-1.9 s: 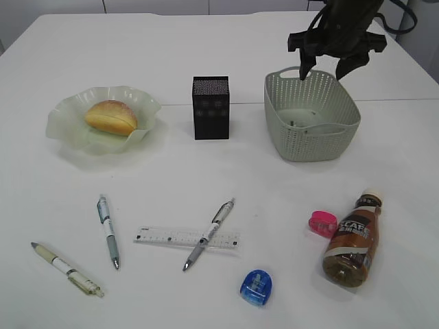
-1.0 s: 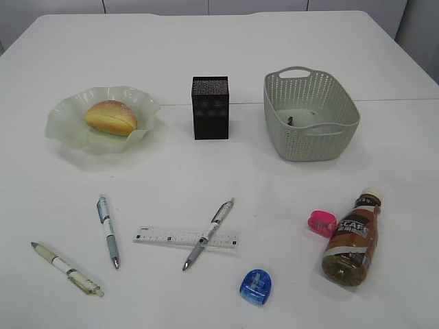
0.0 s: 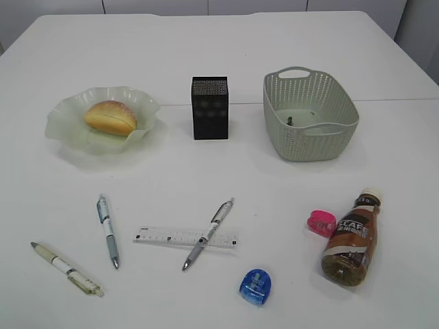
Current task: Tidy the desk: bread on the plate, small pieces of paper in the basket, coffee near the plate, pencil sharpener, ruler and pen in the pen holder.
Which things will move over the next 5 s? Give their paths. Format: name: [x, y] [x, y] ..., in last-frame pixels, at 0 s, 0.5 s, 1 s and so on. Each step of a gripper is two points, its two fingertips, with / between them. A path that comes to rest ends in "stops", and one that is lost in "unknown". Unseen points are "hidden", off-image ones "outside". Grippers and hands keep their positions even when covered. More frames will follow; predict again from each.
robot's right gripper: outside [436, 211]/outside [387, 226]/outside [359, 203]/[404, 224] [351, 218]/[395, 238] [338, 219]/[380, 238] [336, 219]/[385, 241] [334, 235]/[384, 255] [330, 230]/[377, 250] [327, 238]/[373, 259] [326, 240]/[372, 261]

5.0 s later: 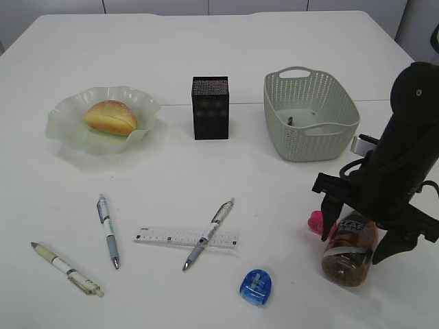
brown Nescafe coffee bottle: [354, 240] [354, 240] [354, 240] [356, 241] [358, 241] [361, 241] [365, 240] [368, 238] [373, 238] [375, 234] [375, 217]
robot's right gripper: [326, 240]/[373, 261] [330, 242]/[377, 262] [331, 242]/[377, 261] [331, 250]/[377, 270] [331, 259]/[378, 278] [343, 260]/[390, 274] [353, 262]/[389, 271] [357, 261]/[390, 269] [368, 264]/[400, 267] [370, 267]/[402, 267] [363, 231]/[393, 230]

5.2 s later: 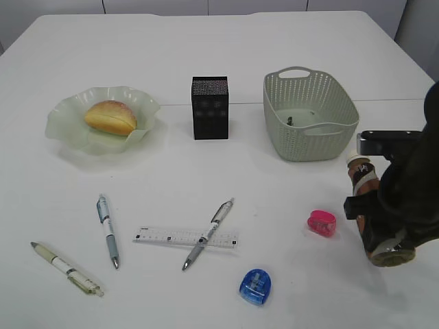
brown Nescafe coffee bottle: [378, 214] [380, 181] [342, 135] [281, 97] [263, 60] [256, 21] [254, 7] [252, 32] [252, 41] [252, 45] [252, 45]
robot's left gripper: outside outside outside outside outside outside outside outside outside outside [256, 6]/outside
robot's right gripper: [371, 244]/[401, 243] [376, 223]/[407, 221] [341, 179]/[368, 175] [264, 155]/[279, 144] [240, 108]/[251, 103] [234, 61]/[243, 66] [234, 46]/[241, 57] [235, 87]/[242, 93] [235, 91]/[243, 98] [235, 99]/[243, 105] [235, 99]/[243, 105]

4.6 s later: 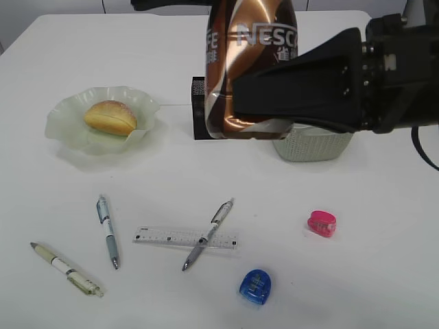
robot's left gripper: outside [261, 9]/outside [270, 3]/outside [281, 9]/outside [284, 3]/outside [284, 3]/outside [285, 0]/outside outside stops
robot's right gripper: [235, 100]/[243, 105] [235, 99]/[243, 105] [236, 100]/[243, 106] [236, 101]/[243, 107] [235, 100]/[243, 107] [236, 101]/[243, 107] [233, 89]/[243, 101] [233, 85]/[243, 98] [232, 83]/[244, 101] [233, 84]/[243, 101] [231, 67]/[243, 95]

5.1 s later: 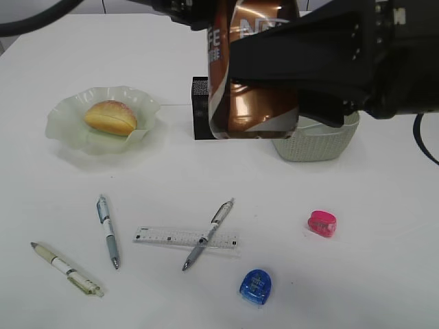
brown Nescafe coffee bottle: [254, 44] [254, 44] [254, 44] [254, 45] [253, 46] [252, 48] [251, 50] [249, 56] [246, 63] [242, 68] [235, 64]
robot's left gripper: outside outside outside outside outside outside [284, 3]/outside [283, 8]/outside [279, 18]/outside [276, 26]/[286, 7] [267, 24]/[277, 4]
robot's right gripper: [231, 67]/[243, 95] [232, 75]/[243, 100] [233, 79]/[243, 102] [233, 75]/[243, 100] [231, 66]/[244, 102] [232, 77]/[246, 110] [237, 84]/[254, 107] [241, 90]/[259, 114] [244, 102]/[263, 122] [254, 96]/[273, 107] [260, 105]/[279, 112]

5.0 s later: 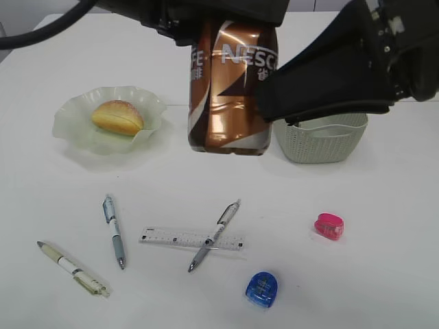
brown Nescafe coffee bottle: [235, 63] [227, 70] [220, 78] [209, 87] [182, 89] [112, 76] [62, 80] [54, 87] [47, 94] [49, 105] [51, 116]
robot's left gripper: [266, 23]/[276, 4] [257, 34]/[267, 17] [253, 43]/[263, 28] [246, 56]/[256, 44] [211, 55]/[220, 46] [131, 60]/[143, 58] [56, 71]/[74, 71] [28, 46]/[48, 47] [53, 86]/[71, 86] [37, 96]/[54, 96] [41, 91]/[58, 91]
robot's right gripper: [262, 108]/[281, 114] [290, 138]/[309, 129] [352, 136]/[386, 123] outside outside outside outside outside outside stops

